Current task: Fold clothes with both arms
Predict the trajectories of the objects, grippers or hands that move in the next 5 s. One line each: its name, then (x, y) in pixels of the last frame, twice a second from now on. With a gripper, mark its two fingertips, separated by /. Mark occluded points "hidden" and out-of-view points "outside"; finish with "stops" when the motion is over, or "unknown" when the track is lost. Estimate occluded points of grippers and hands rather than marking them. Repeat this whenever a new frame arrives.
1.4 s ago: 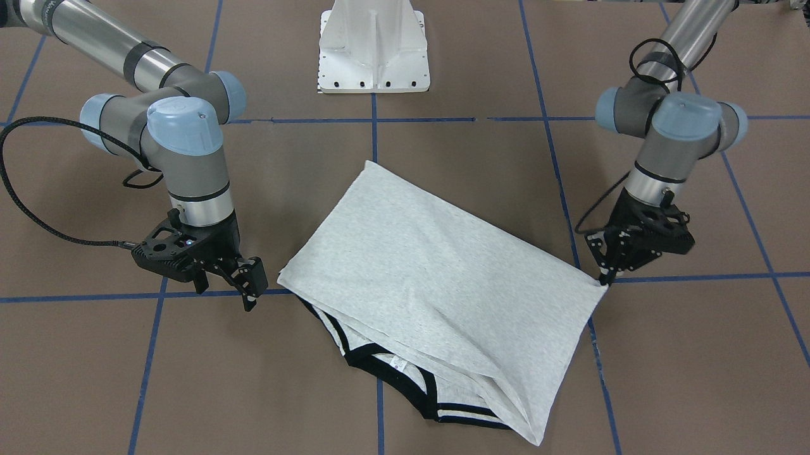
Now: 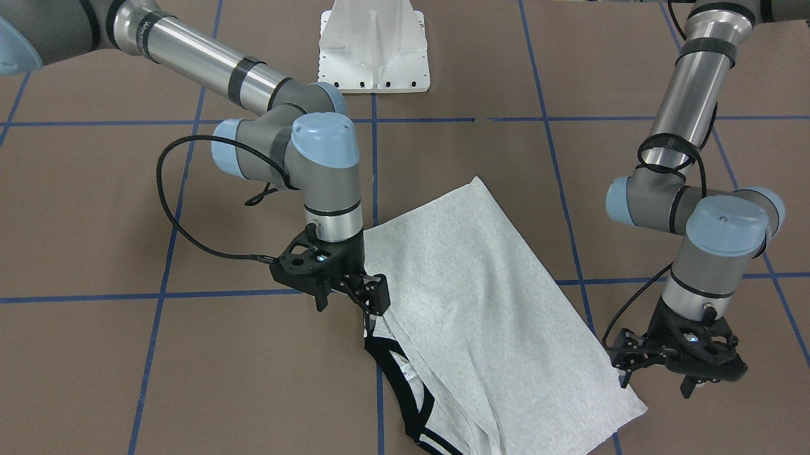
grey T-shirt with black trim: (494, 332) (494, 332) (494, 332) (494, 332) (494, 331) (473, 319) (432, 297) (390, 274) (376, 267) stops
robot's left gripper: (682, 394)/(625, 384) (683, 390)/(625, 380) (684, 388)/(626, 379) (684, 388)/(627, 379) (684, 388)/(626, 379) (684, 385)/(626, 375) (681, 378)/(624, 368) (671, 369)/(614, 357) (594, 308)/(544, 290) (515, 201)/(477, 183) (478, 156)/(449, 149)
robot's right gripper: (367, 325)/(323, 308) (402, 348)/(358, 335) (393, 352)/(353, 339) (386, 350)/(361, 342) (380, 345)/(373, 343) (370, 298)/(367, 297) (321, 239)/(318, 239) (281, 217)/(273, 216) (297, 198)/(266, 197) (288, 171)/(249, 171) (285, 166)/(246, 166)

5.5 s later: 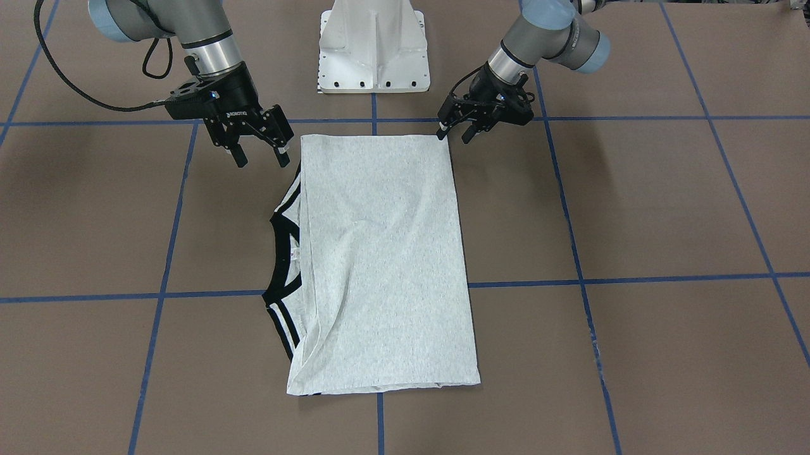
robot's left gripper: (461, 142)/(438, 138) (455, 142)/(433, 139) (443, 139)/(422, 136) (440, 140)/(422, 138) (431, 141)/(430, 141) stops
robot's right gripper: (285, 166)/(246, 166) (285, 166)/(246, 166) (285, 166)/(246, 166) (285, 167)/(246, 167) (288, 166)/(251, 164) (318, 154)/(292, 144) (331, 150)/(305, 138) (332, 151)/(306, 139) (330, 154)/(305, 142) (331, 155)/(306, 143) (338, 158)/(316, 146)

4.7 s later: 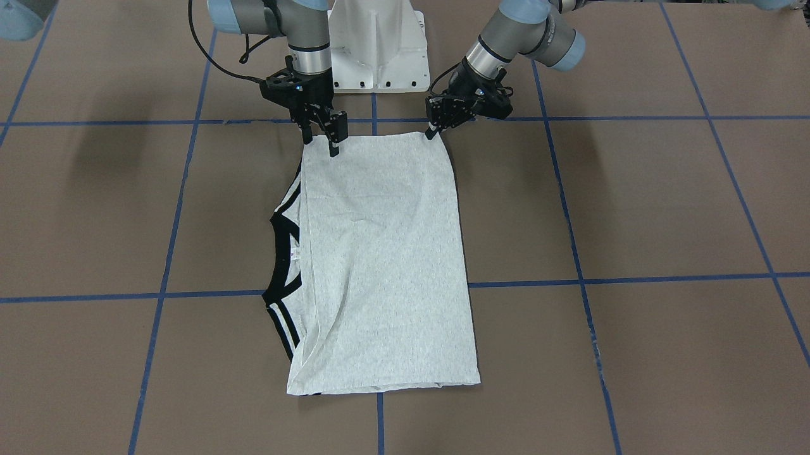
grey T-shirt with black trim: (376, 267) (376, 266) (376, 264) (372, 233) (367, 191) (369, 205) (373, 234) (374, 239) stops
robot's left gripper: (428, 138)/(427, 138) (428, 138)/(427, 138) (426, 135)/(425, 135) (418, 77)/(417, 77) (422, 54)/(421, 53) (429, 121)/(428, 120) (450, 189)/(448, 189) (459, 231)/(457, 231) (475, 238)/(448, 238) (485, 230)/(441, 225) (486, 229)/(442, 224)
robot's right gripper: (333, 155)/(309, 144) (338, 158)/(319, 148) (331, 155)/(328, 153) (323, 113)/(319, 112) (315, 76)/(310, 74) (323, 131)/(318, 129) (328, 210)/(324, 207) (336, 252)/(331, 249) (343, 258)/(331, 253) (373, 240)/(335, 227) (359, 254)/(320, 238)

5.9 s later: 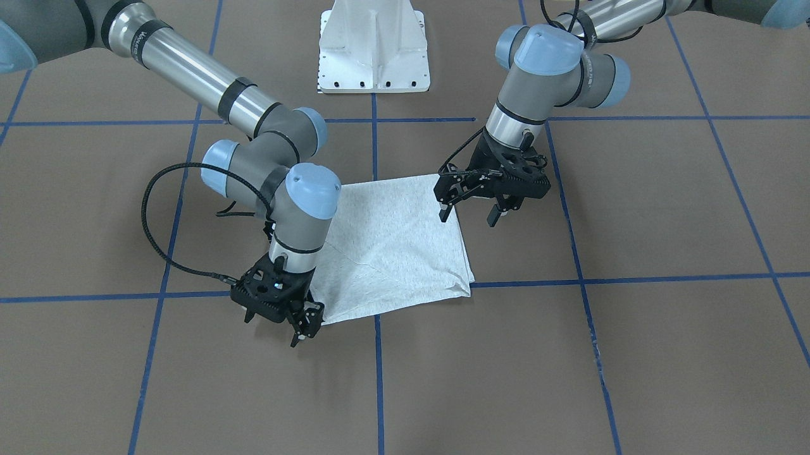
robot's left gripper: (487, 221)/(443, 215) (500, 193)/(455, 185) (603, 145)/(550, 133) outside/(767, 113) outside outside outside outside stops
robot's right gripper: (284, 352)/(240, 331) (273, 320)/(221, 311) (98, 253)/(27, 258) outside outside outside stops

